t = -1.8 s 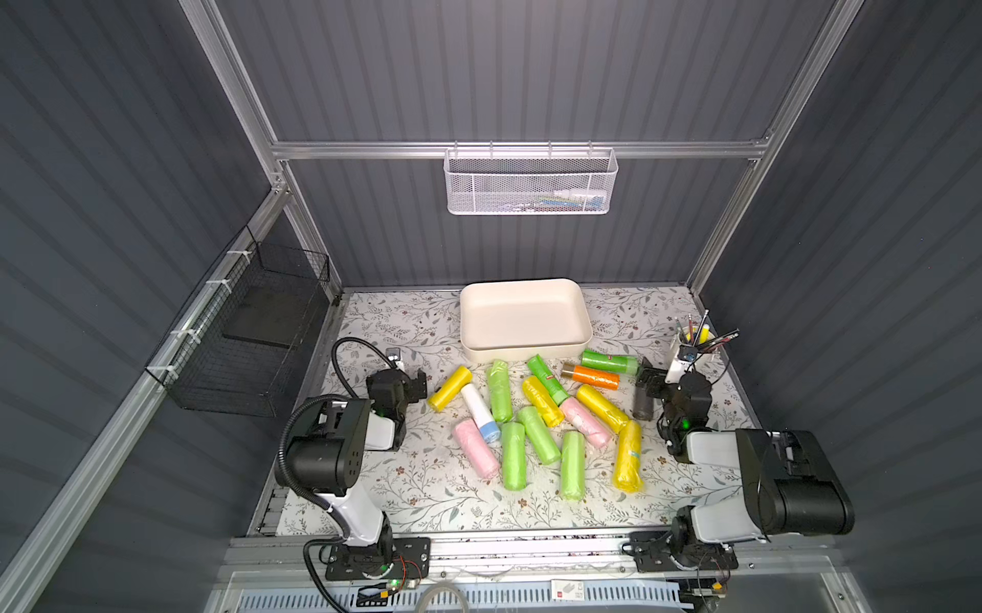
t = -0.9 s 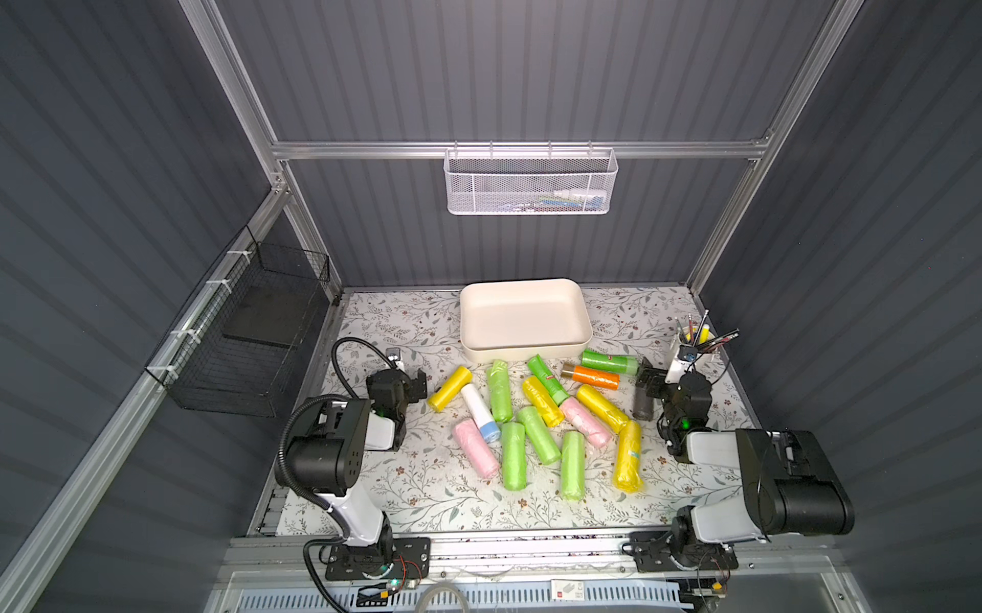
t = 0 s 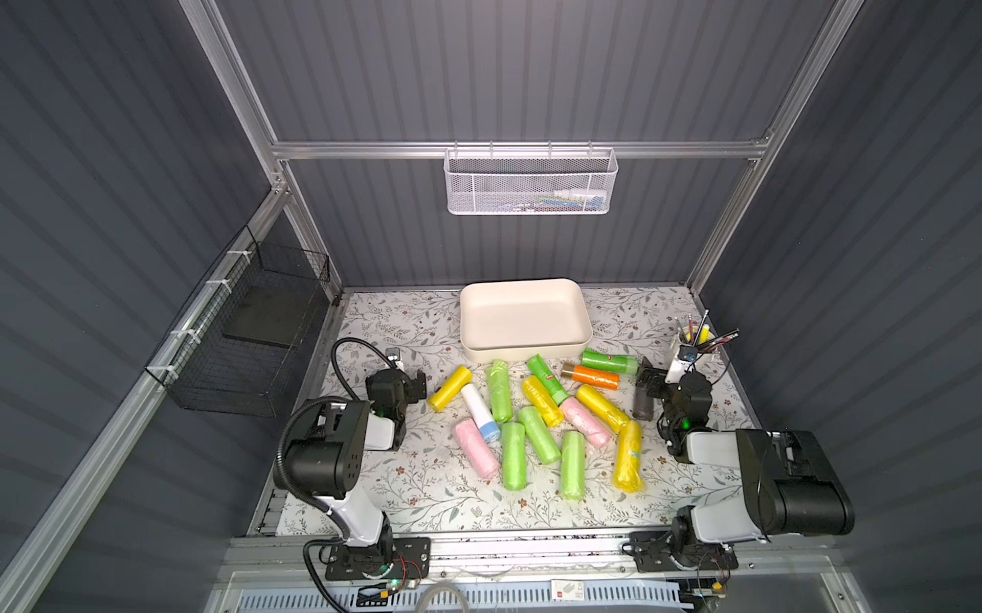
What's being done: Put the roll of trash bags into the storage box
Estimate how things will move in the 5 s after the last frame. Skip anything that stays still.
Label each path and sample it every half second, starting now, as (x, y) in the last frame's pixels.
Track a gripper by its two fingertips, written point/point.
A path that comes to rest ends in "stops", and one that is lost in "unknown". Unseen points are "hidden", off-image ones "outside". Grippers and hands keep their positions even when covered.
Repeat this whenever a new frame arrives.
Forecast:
small yellow trash bag roll: (450, 388) (450, 388) (450, 388) (450, 388) (450, 388) (452, 388) (451, 389) (454, 376) (466, 346) (478, 324) (481, 312)
robot's left gripper: (381, 374)/(417, 372) (384, 349)/(423, 344) (402, 386)/(440, 382) (418, 393)/(455, 392) (424, 394)/(457, 396) (430, 397)/(458, 399) (437, 394)/(457, 397) (445, 385)/(460, 385) (462, 352)/(475, 350) (475, 330)/(487, 328) (476, 318)/(488, 316)
robot's right gripper: (646, 359)/(683, 365) (654, 340)/(693, 348) (649, 334)/(683, 347) (644, 334)/(676, 346) (649, 339)/(682, 351) (650, 338)/(683, 350) (656, 340)/(692, 352) (646, 350)/(676, 360) (629, 363)/(651, 368) stops

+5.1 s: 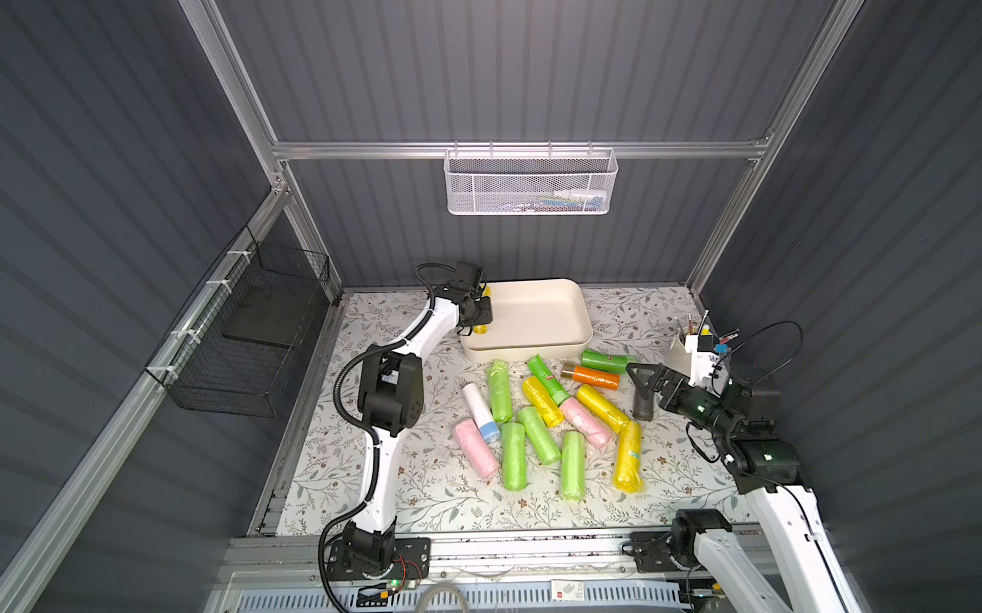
robot's left gripper: (476, 317)/(488, 315) (471, 323)/(483, 322) (468, 325)/(480, 324) (464, 331)/(483, 331) (462, 317)/(486, 318) (458, 298)/(494, 300) (442, 325)/(481, 326) (441, 364)/(479, 363) (460, 373)/(494, 372) (470, 378)/(501, 375) (471, 377)/(503, 374)
robot's right gripper: (631, 370)/(653, 375) (631, 373)/(654, 381) (631, 373)/(656, 382) (631, 375)/(657, 386) (631, 375)/(657, 387) (633, 378)/(661, 390) (638, 377)/(668, 392) (645, 387)/(677, 407) (643, 406)/(675, 429) (632, 426)/(659, 448) (621, 434)/(643, 451)

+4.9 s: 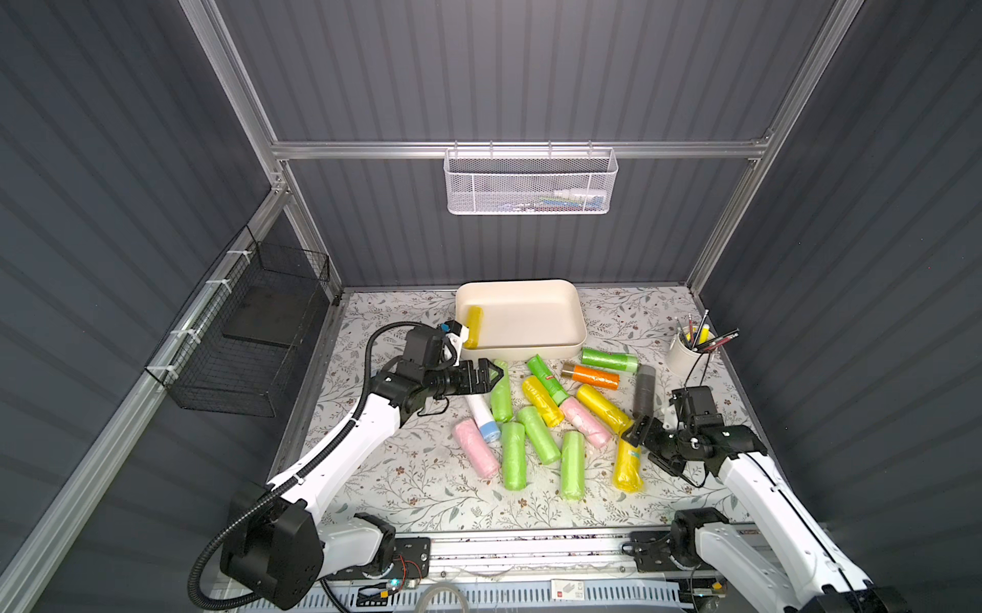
large yellow trash bag roll: (628, 457) (628, 457) (628, 457) (628, 457) (628, 457) (628, 456) (626, 447) (621, 440) (615, 422) (605, 399) (592, 379)
robot's right gripper: (623, 434)/(646, 452) (619, 438)/(641, 452) (617, 441)/(639, 453) (615, 441)/(636, 452) (616, 445)/(637, 455) (618, 446)/(634, 454) (617, 437)/(632, 444) (612, 432)/(624, 439) (608, 417)/(619, 424) (599, 393)/(610, 400) (587, 372)/(598, 379)

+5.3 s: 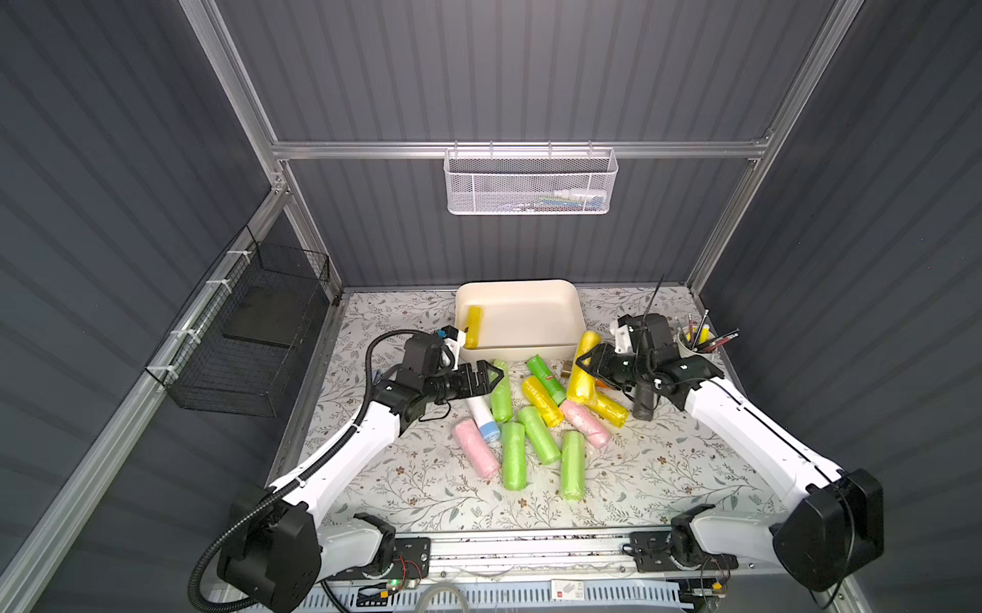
large yellow trash bag roll: (585, 368) (568, 352) (548, 339) (528, 326) (515, 316) (528, 315) (541, 315) (553, 319) stops
robot's left gripper: (473, 381)/(503, 375) (461, 381)/(493, 375) (453, 384)/(486, 379) (448, 388)/(483, 382) (446, 392)/(481, 387) (444, 395)/(480, 389) (446, 397)/(481, 391) (446, 398)/(481, 392) (446, 400)/(482, 394) (446, 400)/(482, 394) (437, 360)/(476, 354)
robot's right gripper: (578, 362)/(590, 368) (562, 348)/(573, 354) (539, 327)/(550, 331) (516, 315)/(528, 319) (503, 311)/(514, 315) (513, 307)/(524, 311) (533, 307)/(545, 310) (545, 316)/(559, 318) (550, 312)/(565, 314) (551, 312)/(572, 314) (563, 301)/(587, 304)

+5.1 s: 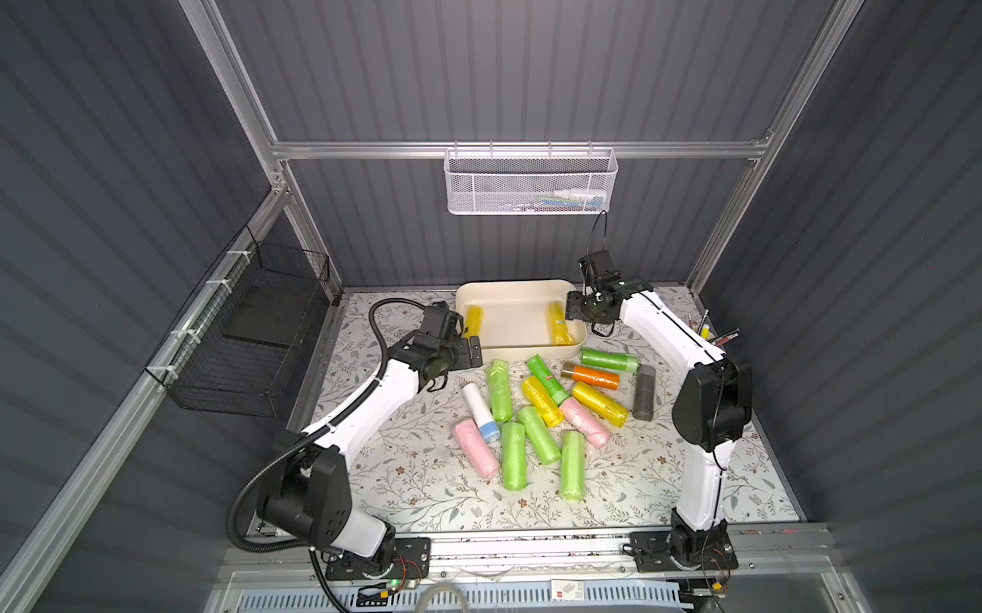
small yellow trash bag roll: (473, 326) (473, 326) (473, 326) (473, 326) (473, 326) (470, 334) (466, 344) stops
large yellow trash bag roll: (558, 323) (558, 323) (558, 323) (558, 323) (558, 323) (556, 326) (553, 333) (554, 339) stops
cream storage box: (520, 319) (520, 319) (520, 319) (520, 319) (520, 319) (517, 324) (514, 333) (513, 338) stops
bright green trash bag roll: (548, 380) (548, 380) (548, 380) (548, 380) (548, 380) (549, 384) (552, 392) (556, 399) stops
pink trash bag roll: (585, 421) (585, 421) (585, 421) (585, 421) (585, 421) (587, 424) (593, 431) (599, 436) stops
robot's left gripper: (441, 356)/(479, 351) (441, 354)/(478, 350) (431, 341)/(463, 335) (436, 341)/(461, 339) (441, 342)/(459, 341) (444, 343)/(458, 342) (441, 359)/(455, 358) (439, 364)/(454, 363) (431, 363)/(456, 362) (420, 335)/(456, 335) (434, 356)/(470, 350)
robot's right gripper: (568, 309)/(591, 312) (588, 330)/(610, 332) (579, 326)/(595, 327) (581, 331)/(594, 332) (582, 333)/(587, 333) (581, 334)/(583, 334) (580, 341)/(582, 341) (581, 349)/(582, 349) (579, 359)/(591, 360) (576, 340)/(605, 343) (587, 385)/(618, 393)

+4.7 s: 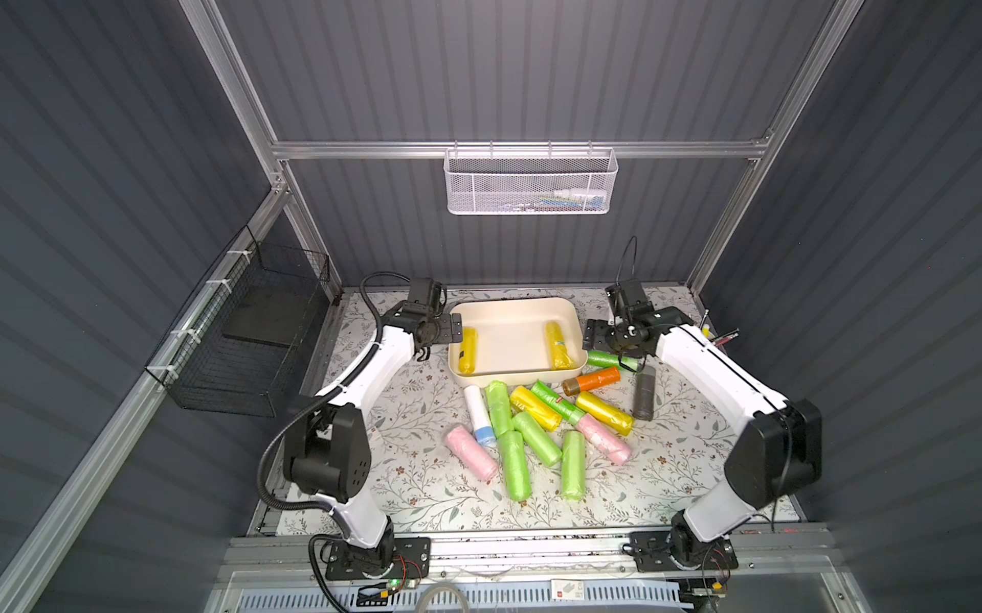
light green trash bag roll: (572, 464) (572, 464) (572, 464) (572, 464) (573, 464) (574, 464) (575, 464) (576, 463) (576, 449) (571, 417) (566, 381)
robot's left gripper: (419, 332)/(456, 329) (452, 377)/(484, 371) (467, 388)/(495, 383) (469, 406)/(496, 399) (465, 406)/(493, 399) (463, 409)/(491, 402) (463, 411)/(491, 403) (463, 411)/(491, 402) (461, 411)/(489, 403) (465, 401)/(492, 393) (473, 395)/(495, 384)
robot's right gripper: (584, 339)/(616, 344) (583, 407)/(613, 417) (567, 438)/(594, 448) (561, 443)/(585, 452) (562, 451)/(584, 458) (562, 458)/(583, 464) (560, 461)/(581, 465) (560, 461)/(581, 464) (563, 444)/(580, 447) (556, 411)/(572, 414) (556, 373)/(572, 376)

